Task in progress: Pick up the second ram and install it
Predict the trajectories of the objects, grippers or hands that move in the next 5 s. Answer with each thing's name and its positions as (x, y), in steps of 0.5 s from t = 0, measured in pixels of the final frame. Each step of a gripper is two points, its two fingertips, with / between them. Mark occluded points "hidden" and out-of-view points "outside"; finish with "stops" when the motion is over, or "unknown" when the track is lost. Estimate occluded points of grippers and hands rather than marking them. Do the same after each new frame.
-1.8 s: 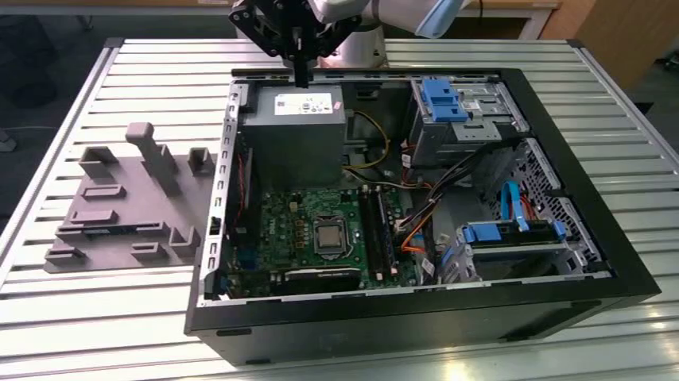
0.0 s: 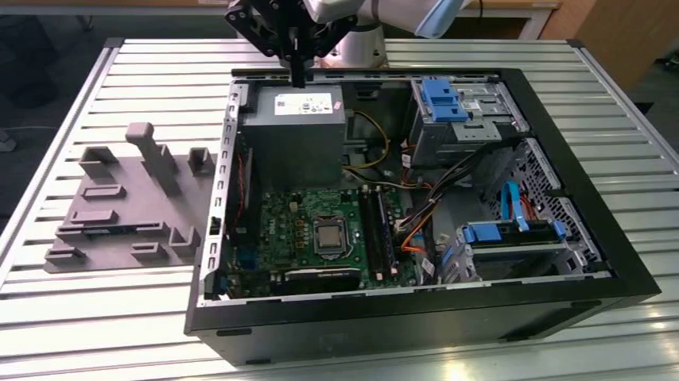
gripper: (301, 92)/(301, 92) (300, 92)/(300, 92) (298, 92)/(298, 92) (295, 92)/(295, 92) (294, 92)/(294, 92) (293, 92)/(293, 92) (292, 92)/(291, 92) (291, 92)/(290, 92) stops

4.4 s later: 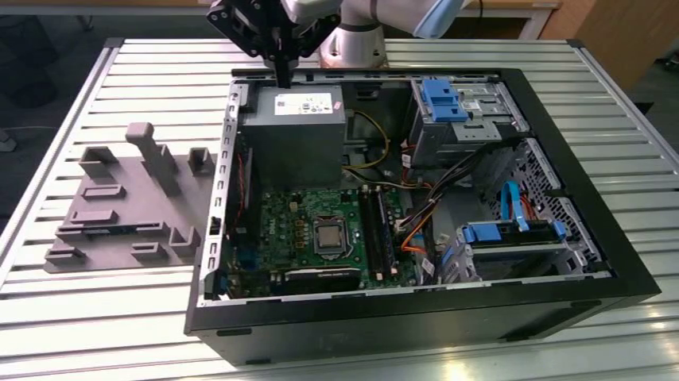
gripper: (288, 92)/(287, 92) (286, 92)/(286, 92) (286, 92)/(285, 92) (284, 92)/(284, 92) (283, 92)/(282, 92) (281, 92)/(281, 92) (279, 92)/(279, 92) (278, 92)/(278, 92) stops

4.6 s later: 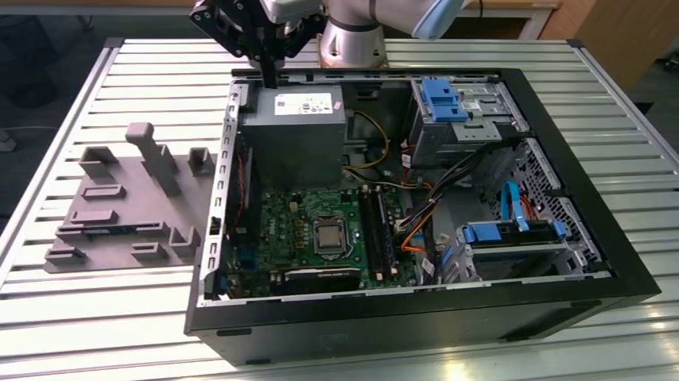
gripper: (275, 93)/(274, 93) (273, 93)/(273, 93) (271, 93)/(270, 93) (268, 93)/(268, 93) (266, 93)/(265, 93) (264, 93)/(263, 93) (262, 93)/(261, 93) (260, 93)/(259, 93) (258, 93)/(257, 93) stops

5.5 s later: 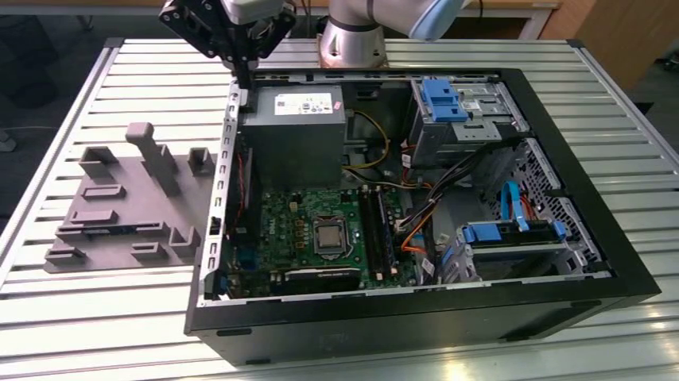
gripper: (251, 93)/(250, 93) (248, 93)/(248, 93) (247, 94)/(246, 94) (246, 94)/(246, 94) (246, 94)/(245, 94) (242, 94)/(241, 94) (236, 94)/(235, 94) (231, 94)/(231, 94) (225, 95)/(224, 95) stops

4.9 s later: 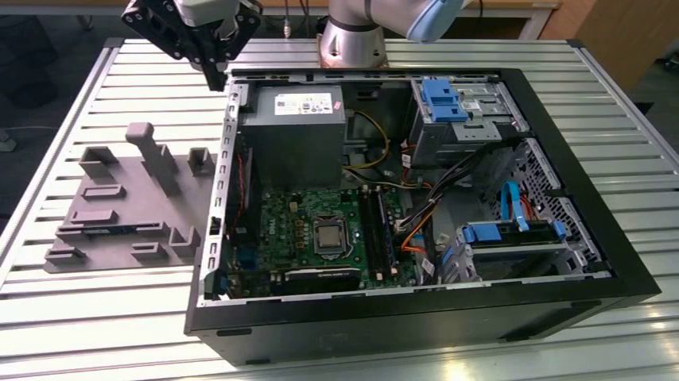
gripper: (222, 95)/(222, 95) (212, 96)/(211, 96) (203, 96)/(203, 96) (196, 96)/(195, 96) (189, 97)/(188, 97) (182, 100)/(181, 100) (173, 105)/(172, 105) (152, 107)/(151, 107) (137, 111)/(136, 111) (120, 114)/(120, 114) (101, 117)/(101, 117)

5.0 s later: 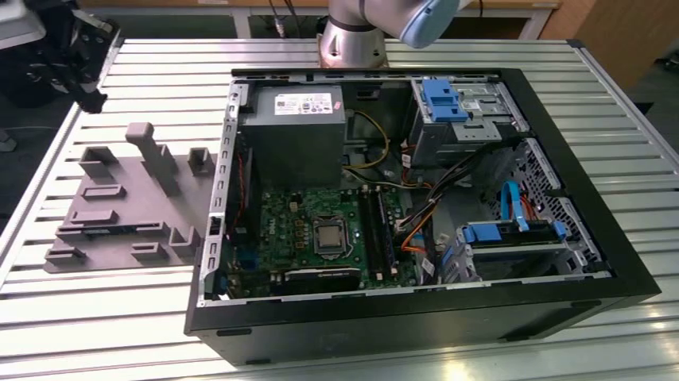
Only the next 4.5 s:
gripper: (101, 117)/(101, 117) (81, 120)/(80, 120) (64, 122)/(63, 122) (61, 123)/(60, 123) stops

